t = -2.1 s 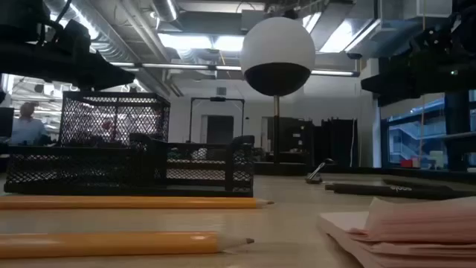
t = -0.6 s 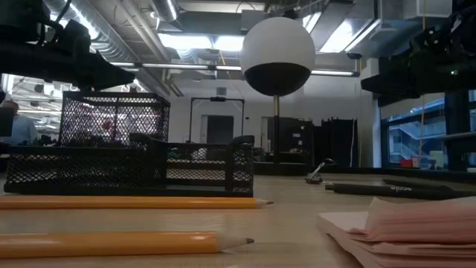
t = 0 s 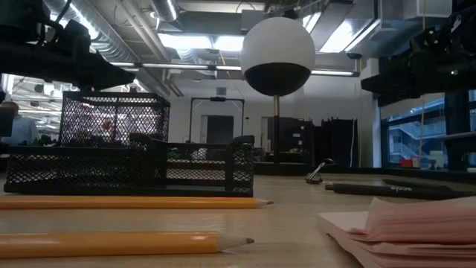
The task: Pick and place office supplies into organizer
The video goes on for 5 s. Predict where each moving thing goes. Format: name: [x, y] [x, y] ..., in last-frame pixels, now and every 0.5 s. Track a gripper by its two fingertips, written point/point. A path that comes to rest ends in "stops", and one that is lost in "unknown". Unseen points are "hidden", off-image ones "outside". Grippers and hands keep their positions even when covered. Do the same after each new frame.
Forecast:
left gripper: [134, 76]/[132, 80] [134, 76]/[132, 80] [134, 76]/[132, 80] [134, 76]/[132, 80] [134, 76]/[132, 80] [135, 74]/[132, 78] [135, 73]/[134, 76] [131, 68]/[138, 65] [112, 70]/[126, 64] [92, 73]/[114, 63] [48, 99]/[65, 93]

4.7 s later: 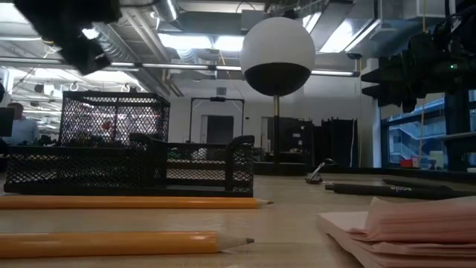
black mesh desk organizer: [128, 153] [128, 153] [128, 153] [132, 153] [137, 153] [142, 153] stops
black binder clip: hidden hidden hidden hidden hidden hidden hidden hidden [81, 94] [84, 136] [75, 162]
left gripper: [85, 74]/[109, 63] [24, 116]/[35, 114] [0, 145]/[2, 144] [0, 159]/[0, 156] [0, 164]/[0, 160] [0, 164]/[0, 161] [26, 134]/[28, 131] [57, 97]/[62, 94] [78, 95]/[85, 91] [78, 140]/[85, 136] [63, 157]/[75, 153]

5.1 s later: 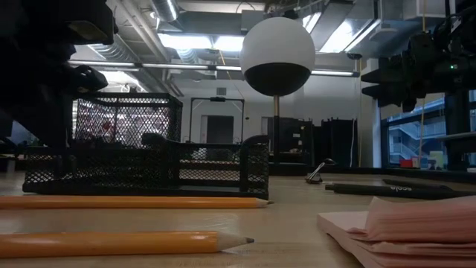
left gripper: [59, 159]/[72, 156] [45, 124]/[66, 124] [17, 135]/[27, 134] [0, 132]/[3, 131] [0, 110]/[2, 107] [0, 87]/[1, 84] outside outside outside outside outside

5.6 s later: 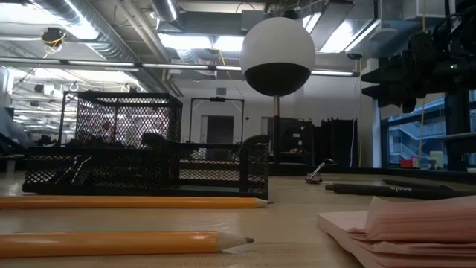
black binder clip: hidden hidden hidden [76, 136] [102, 138] [114, 147] [112, 162] [110, 176] stops
left gripper: outside outside outside [72, 131]/[78, 128] [102, 132]/[107, 130] [114, 140]/[119, 138] [111, 154]/[119, 151] [120, 146]/[132, 143] [144, 52]/[152, 49] [143, 23]/[151, 22] [143, 62]/[151, 60]

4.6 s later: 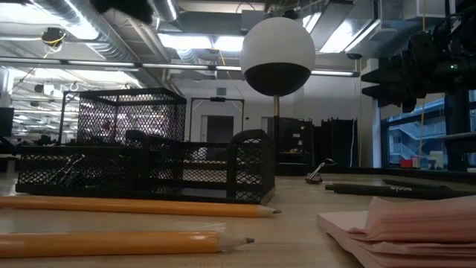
left gripper: [141, 21]/[150, 21] [144, 72]/[152, 69] [141, 99]/[151, 98] [141, 112]/[155, 112] [136, 127]/[152, 129] [125, 138]/[141, 140] [121, 149]/[136, 150] [119, 159]/[134, 159] [117, 158]/[132, 159] [114, 160]/[131, 161] [112, 166]/[130, 168]

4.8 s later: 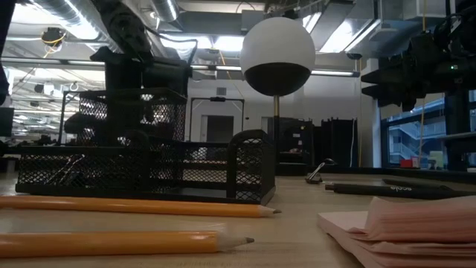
left gripper: [112, 165]/[129, 167] [113, 167]/[130, 169] [115, 169]/[130, 170] [116, 168]/[128, 169] [118, 167]/[126, 168] [119, 167]/[125, 167] [120, 166]/[126, 167] [123, 164]/[129, 165] [125, 162]/[131, 163] [120, 162]/[126, 162] [120, 168]/[126, 169]

